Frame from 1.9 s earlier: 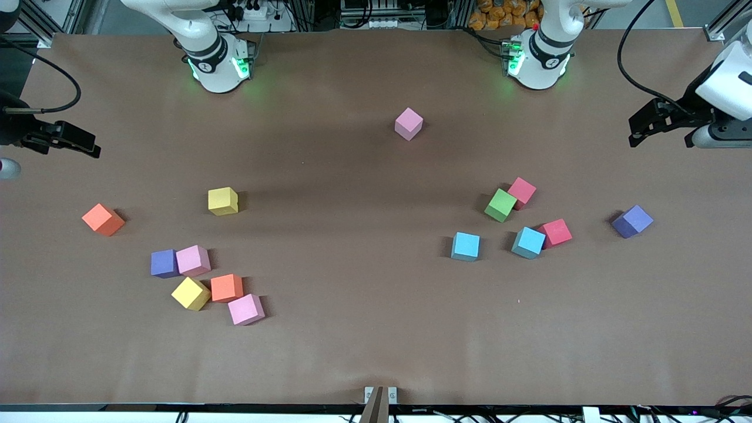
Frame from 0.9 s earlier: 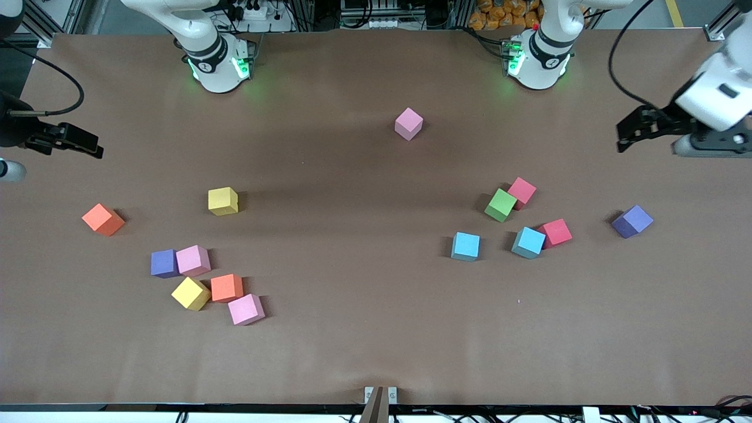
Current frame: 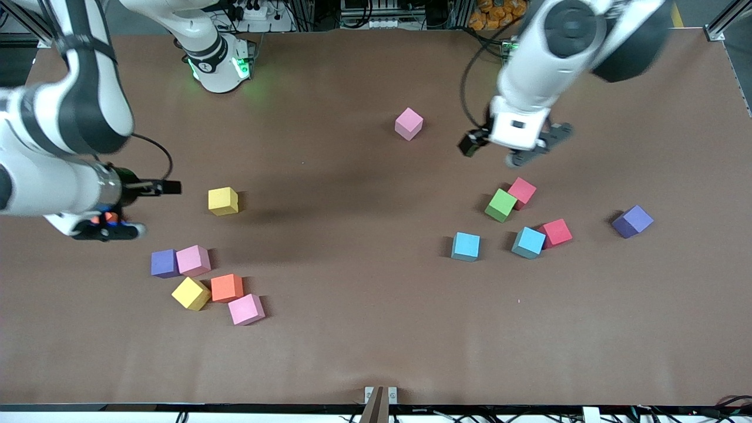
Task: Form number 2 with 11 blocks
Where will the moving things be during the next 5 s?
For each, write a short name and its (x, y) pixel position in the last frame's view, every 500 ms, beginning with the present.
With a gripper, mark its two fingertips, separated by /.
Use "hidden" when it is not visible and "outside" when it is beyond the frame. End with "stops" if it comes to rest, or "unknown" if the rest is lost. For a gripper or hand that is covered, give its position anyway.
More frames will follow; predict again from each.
pink block: (408, 123) (408, 123) (408, 123) (408, 123) (409, 124) (409, 125) (409, 126) (406, 127) (401, 129) (393, 131) (389, 125)
yellow block: (223, 201) (223, 201) (223, 201) (223, 201) (223, 201) (224, 204) (226, 210) (238, 209) (261, 195) hidden (331, 157)
robot's left gripper: (469, 153)/(502, 134) (421, 137)/(445, 113) (406, 128)/(428, 109) (402, 133)/(422, 115) (400, 136)/(418, 117) (398, 134)/(416, 115) (397, 131)/(415, 112) (398, 131)/(417, 112) (400, 130)/(411, 118) (386, 137)/(391, 121) (386, 132)/(385, 116)
robot's right gripper: (140, 188)/(178, 188) (184, 200)/(217, 200) (203, 208)/(233, 208) (206, 206)/(235, 202) (209, 203)/(236, 196) (215, 203)/(232, 197) (214, 215)/(230, 205) (233, 215)/(248, 202) (264, 205)/(276, 188) (289, 191)/(297, 172) (323, 165)/(328, 146)

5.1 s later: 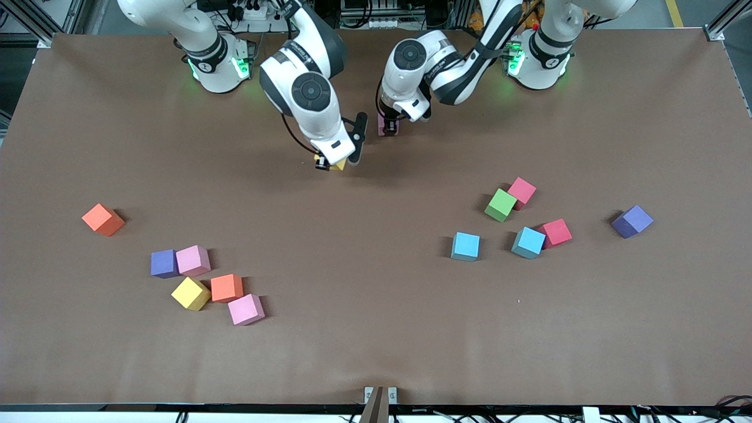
yellow block: (331, 157) (342, 145) (343, 137) (342, 136) (340, 141) (334, 148) (341, 140) (348, 132) (354, 127) (359, 125) (364, 123)
robot's left gripper: (386, 130)/(385, 114) (388, 129)/(388, 113) (390, 132)/(392, 112) (390, 134)/(393, 108) (385, 134)/(388, 109) (388, 133)/(391, 108) (401, 138)/(408, 112) (436, 169)/(451, 145) (465, 189)/(493, 175) (492, 194)/(525, 194) (498, 190)/(530, 202)
robot's right gripper: (328, 164)/(332, 145) (339, 151)/(342, 134) (339, 141)/(342, 125) (339, 141)/(343, 124) (336, 147)/(341, 130) (328, 155)/(334, 138) (328, 156)/(333, 139) (342, 141)/(346, 124) (352, 136)/(355, 120) (360, 132)/(361, 116) (362, 129)/(364, 113)

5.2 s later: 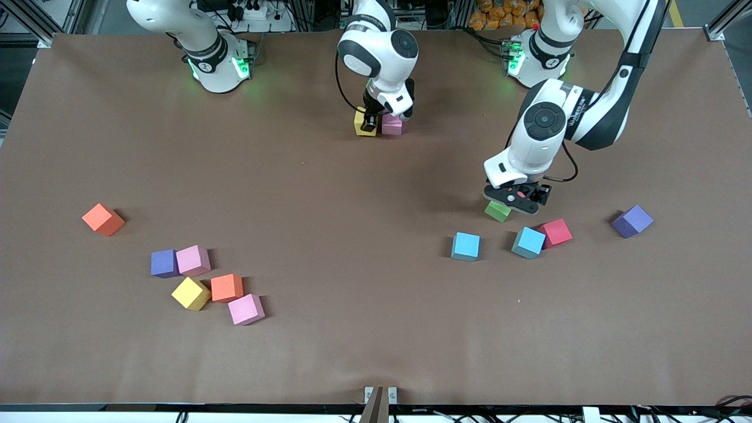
green block: (501, 204) (501, 204) (501, 204) (501, 204) (501, 204) (501, 204) (501, 204) (498, 205) (499, 209) (496, 211) (482, 201)
robot's left gripper: (498, 191)/(529, 203) (491, 195)/(522, 208) (491, 195)/(521, 208) (489, 195)/(518, 208) (488, 196)/(517, 209) (486, 195)/(515, 208) (486, 193)/(515, 206) (488, 194)/(511, 205) (492, 201)/(510, 207) (494, 203)/(511, 207) (474, 192)/(490, 198)
robot's right gripper: (363, 129)/(365, 113) (366, 130)/(368, 115) (367, 130)/(370, 115) (368, 129)/(370, 114) (368, 128)/(371, 114) (371, 131)/(375, 110) (373, 132)/(378, 109) (372, 130)/(377, 107) (366, 133)/(372, 109) (337, 159)/(351, 134) (276, 205)/(303, 183)

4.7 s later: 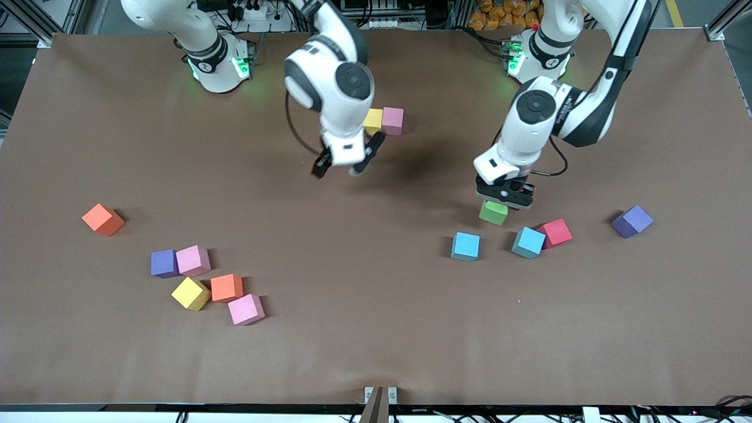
green block: (495, 210) (474, 195) (451, 172) (441, 159) (432, 146) (424, 135) (420, 129) (417, 124) stops
orange block: (227, 288) (227, 288) (227, 288) (227, 288) (227, 288) (227, 288) (232, 287) (248, 278) (263, 269) (272, 264) (289, 258)
robot's left gripper: (487, 200)/(504, 205) (470, 183)/(485, 191) (449, 160)/(459, 171) (435, 142)/(442, 154) (430, 131)/(435, 143) (425, 126)/(429, 138) (421, 121)/(424, 133) (419, 116)/(422, 128) stops
robot's right gripper: (320, 174)/(338, 150) (243, 224)/(274, 203) (209, 254)/(243, 237) (209, 278)/(242, 266) (201, 294)/(234, 282) (207, 298)/(240, 288) (220, 297)/(239, 290) (235, 287)/(255, 280) (256, 273)/(276, 267) (260, 269)/(279, 264) (276, 262)/(296, 259)

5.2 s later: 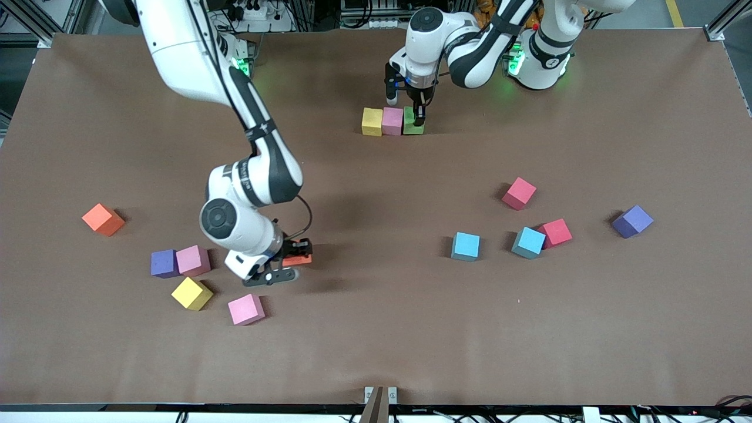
orange block: (296, 255) (308, 234) (321, 213) (333, 192) (348, 176) (356, 171) (374, 166) (393, 165) (403, 159) (406, 150) (408, 146)
robot's left gripper: (416, 112)/(417, 124) (416, 112)/(417, 124) (415, 112)/(416, 124) (414, 110)/(415, 127) (412, 105)/(414, 129) (413, 108)/(419, 131) (453, 138)/(474, 158) (518, 167)/(547, 186) (521, 167)/(550, 184) (516, 170)/(544, 186) (512, 176)/(540, 193)
robot's right gripper: (287, 258)/(307, 255) (303, 244)/(323, 241) (321, 214)/(341, 212) (323, 193)/(343, 192) (338, 175)/(358, 175) (341, 171)/(361, 172) (364, 167)/(383, 168) (385, 164)/(404, 165) (398, 163)/(416, 162) (396, 151)/(414, 151) (400, 146)/(417, 146)

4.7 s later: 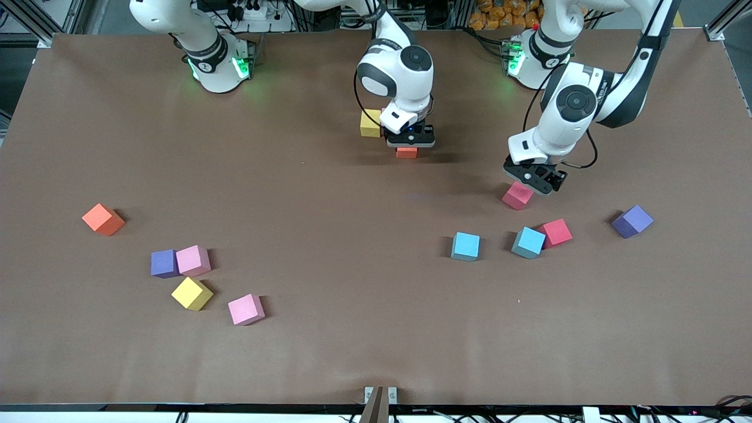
robot's left gripper: (515, 172)/(543, 188) (511, 178)/(539, 195) (508, 182)/(536, 198) (509, 184)/(537, 200) stops
robot's right gripper: (398, 149)/(415, 149) (400, 145)/(418, 146) (402, 146)/(420, 146) (403, 144)/(421, 144) (403, 142)/(421, 143) (402, 142)/(422, 143) (400, 145)/(429, 146) (395, 153)/(424, 153) (362, 196)/(394, 192) (311, 233)/(345, 225) (263, 260)/(296, 246)

